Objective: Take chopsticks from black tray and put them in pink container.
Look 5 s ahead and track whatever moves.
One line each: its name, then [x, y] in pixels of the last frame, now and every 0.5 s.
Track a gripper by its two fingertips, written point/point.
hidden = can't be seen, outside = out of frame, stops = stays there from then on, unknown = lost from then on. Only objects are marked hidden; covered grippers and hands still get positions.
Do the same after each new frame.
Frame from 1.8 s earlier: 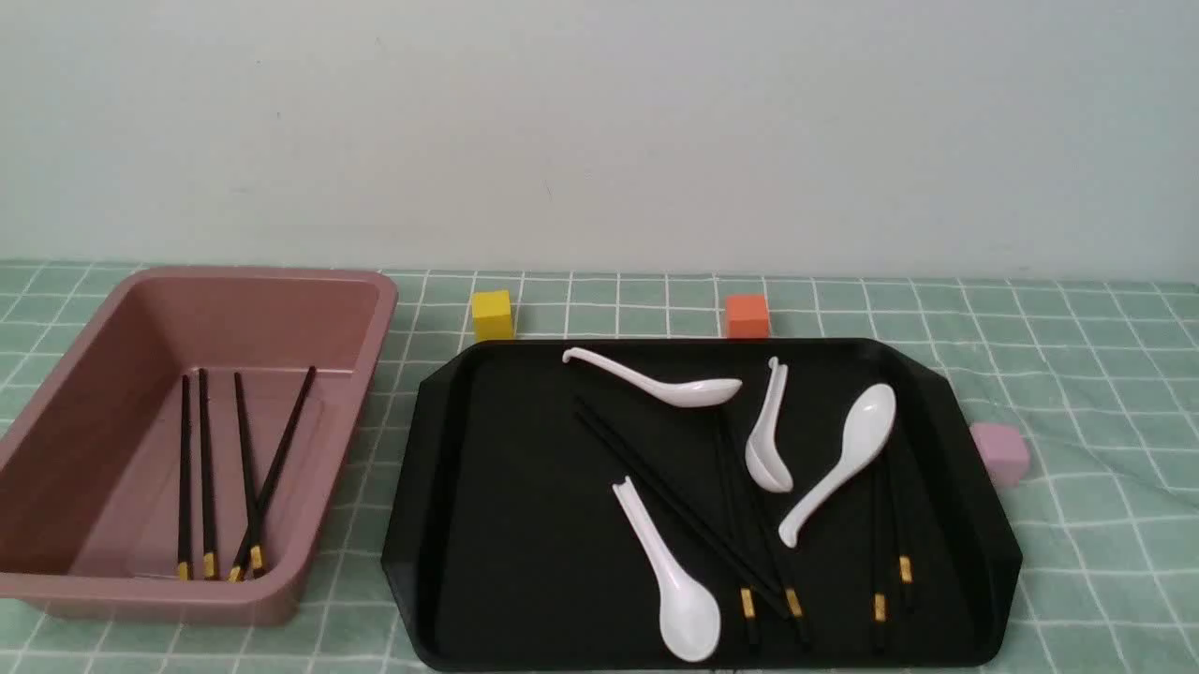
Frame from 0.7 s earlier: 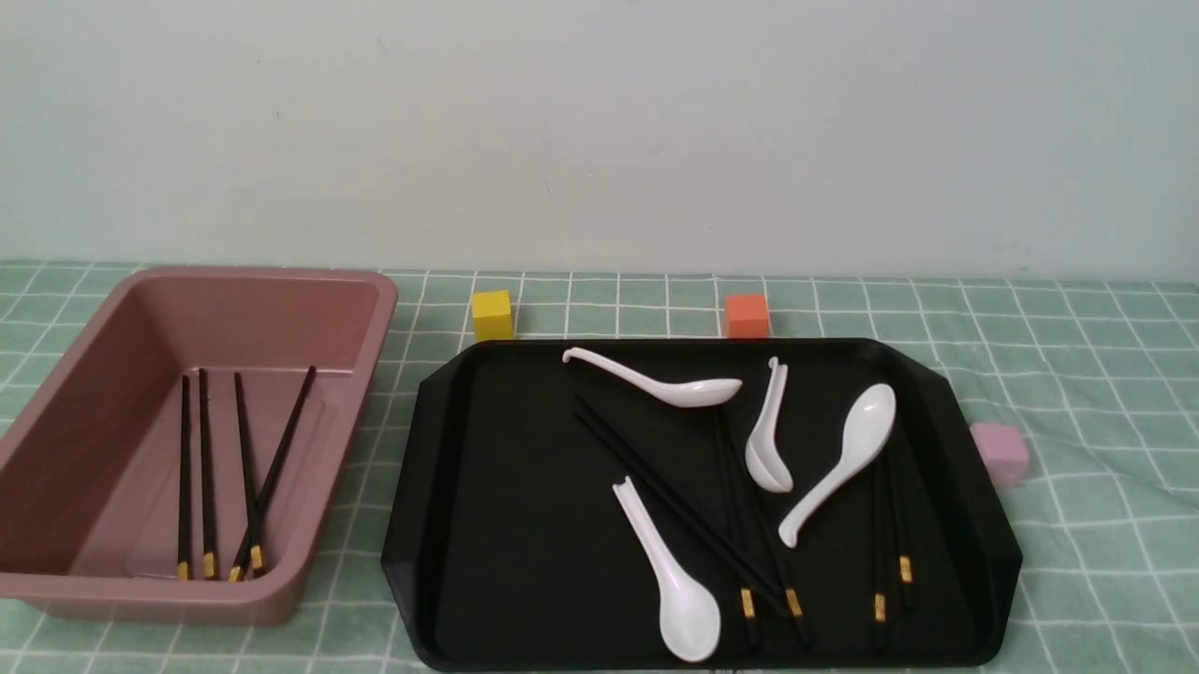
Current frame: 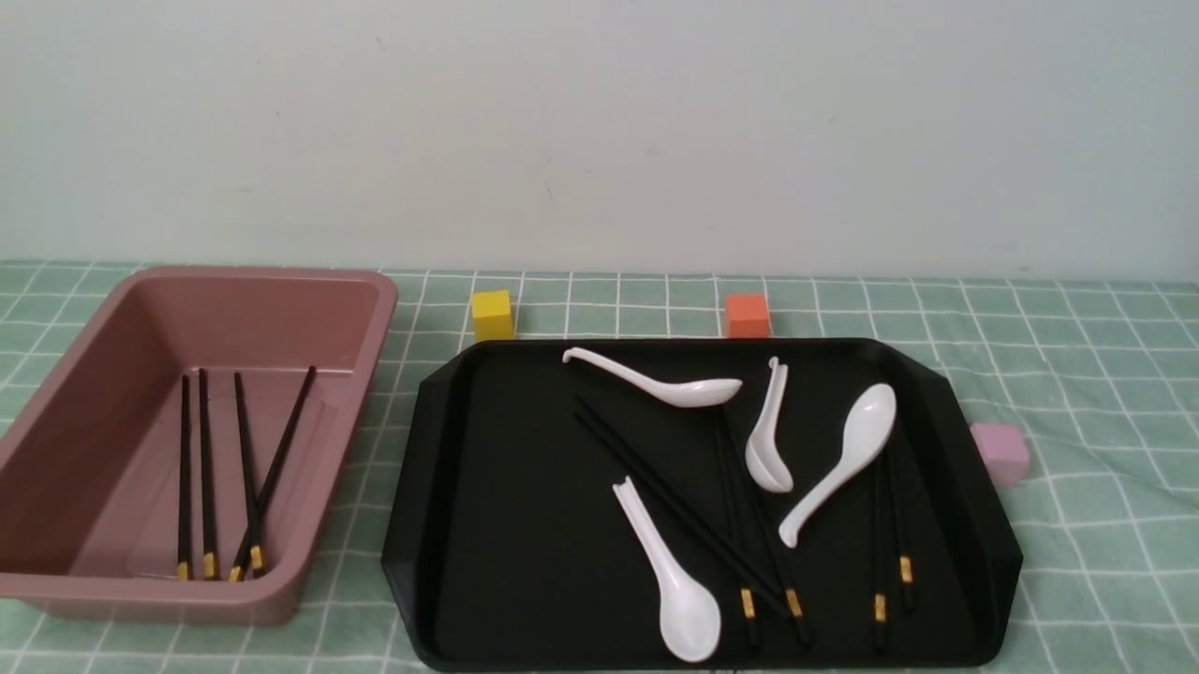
black chopstick: [678, 496] [678, 496] [678, 496] [678, 496] [678, 496] [678, 496] [678, 496] [666, 452] [653, 407] [377, 395] [241, 436]
black chopstick: [678, 511] [678, 511] [678, 511] [678, 511] [678, 511] [678, 511] [678, 511] [663, 463] [648, 414] [369, 396] [236, 440]
robot's left gripper: outside outside outside [316, 569]/[316, 568] [672, 538]/[675, 536] [675, 534]/[713, 508] [705, 548]/[739, 510] [695, 556]/[722, 521] [695, 510]/[706, 501] [366, 329]/[385, 325] [161, 405]/[180, 406]

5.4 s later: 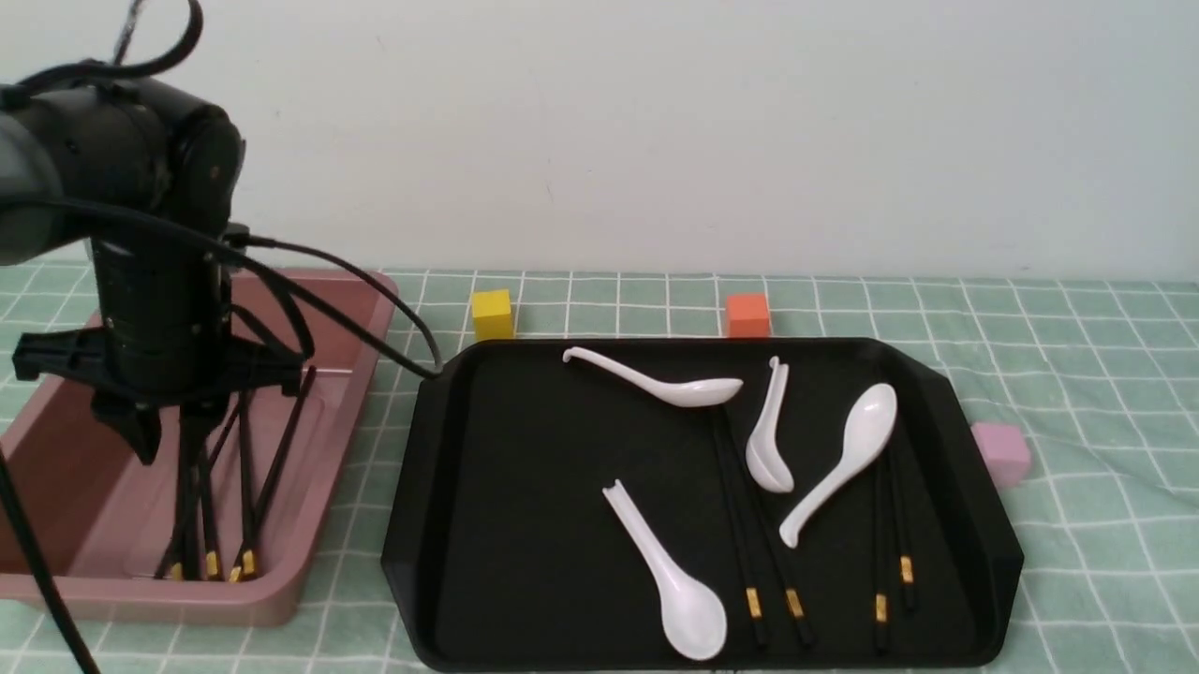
black chopstick: [195, 483] [163, 470] stops
robot's left gripper: [157, 453]/[198, 454] [126, 445]/[126, 445] [117, 548]/[117, 548] [89, 533]/[89, 533] [85, 635]/[85, 635] outside outside outside outside stops

